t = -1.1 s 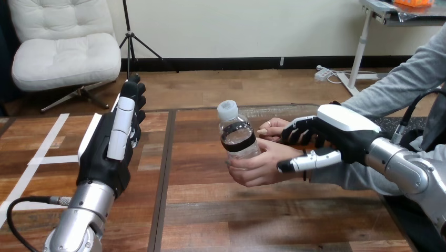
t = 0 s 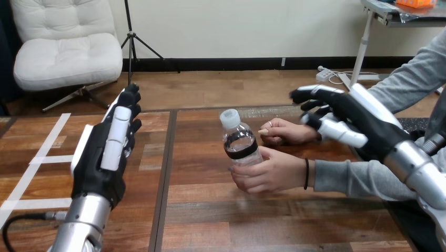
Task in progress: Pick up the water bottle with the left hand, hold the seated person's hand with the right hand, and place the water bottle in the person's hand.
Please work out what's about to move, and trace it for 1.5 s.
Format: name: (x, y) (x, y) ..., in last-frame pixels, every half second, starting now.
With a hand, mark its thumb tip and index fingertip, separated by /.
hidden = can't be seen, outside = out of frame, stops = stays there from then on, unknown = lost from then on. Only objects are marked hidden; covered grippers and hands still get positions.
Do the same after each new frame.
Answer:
clear water bottle with black band: (242, 152) (249, 155) (255, 157) (256, 157)
left robot hand: (126, 95)/(134, 86) (121, 100)/(137, 93) (117, 103)/(139, 94) (118, 104)/(141, 94)
right robot hand: (303, 118)/(291, 95) (334, 109)/(299, 87) (352, 110)/(301, 90) (355, 120)/(306, 97)
person's left hand: (258, 148)/(231, 168) (264, 151)/(237, 170) (268, 154)/(241, 172) (270, 156)/(242, 173)

